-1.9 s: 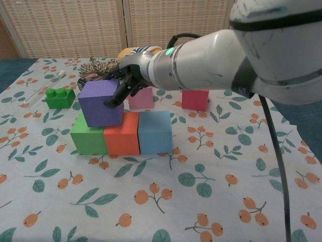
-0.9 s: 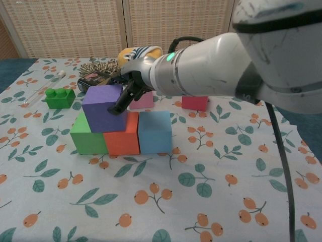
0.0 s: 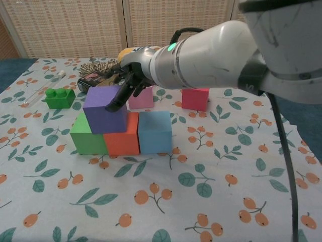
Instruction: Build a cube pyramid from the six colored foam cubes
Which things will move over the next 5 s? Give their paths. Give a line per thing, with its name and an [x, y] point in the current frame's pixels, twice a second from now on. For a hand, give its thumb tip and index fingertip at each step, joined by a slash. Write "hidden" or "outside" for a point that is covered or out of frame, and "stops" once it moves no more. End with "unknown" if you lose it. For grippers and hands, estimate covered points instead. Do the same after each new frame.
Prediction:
red foam cube: [196, 93] [196, 93] [196, 93] [196, 93] [196, 94] [192, 90] [184, 82] [167, 88] [147, 105] [140, 107] [137, 108]
five-fingered robot hand: [107, 108]/[105, 77] [155, 78]/[151, 43] [181, 85]/[178, 52] [193, 94]/[192, 69] [194, 95]/[196, 76] [192, 91]/[193, 74] [184, 83]/[181, 63] [168, 90]/[160, 67] [148, 107]/[141, 83] [140, 109]/[135, 84] [137, 110]/[131, 80]

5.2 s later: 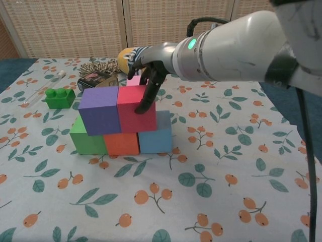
pink foam cube: [140, 92] [140, 92] [140, 92] [140, 92] [140, 92] [140, 92] [140, 92] [139, 91] [123, 68] [106, 40] [110, 39]
five-fingered robot hand: [137, 111]/[129, 78] [139, 105]/[129, 76] [140, 109]/[130, 76] [146, 97]/[137, 62] [160, 70]/[154, 36] [156, 74]/[152, 46] [142, 93]/[140, 72] [139, 92]/[139, 75] [123, 70]/[123, 49] [105, 43]/[106, 16] [108, 41]/[108, 11]

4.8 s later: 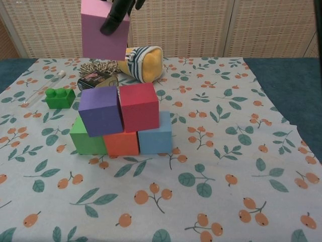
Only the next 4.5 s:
pink foam cube: [105, 30] [118, 53] [122, 71] [115, 78] [114, 77] [112, 76] [115, 77] [116, 79] stops
five-fingered robot hand: [103, 31]/[104, 1] [117, 55]/[114, 25] [120, 73]/[115, 44] [113, 80]/[109, 51] [112, 79]/[108, 49] [111, 77]/[106, 44] [112, 78]/[106, 43] [114, 79]/[105, 44] [125, 70]/[117, 29] [181, 44]/[177, 0]

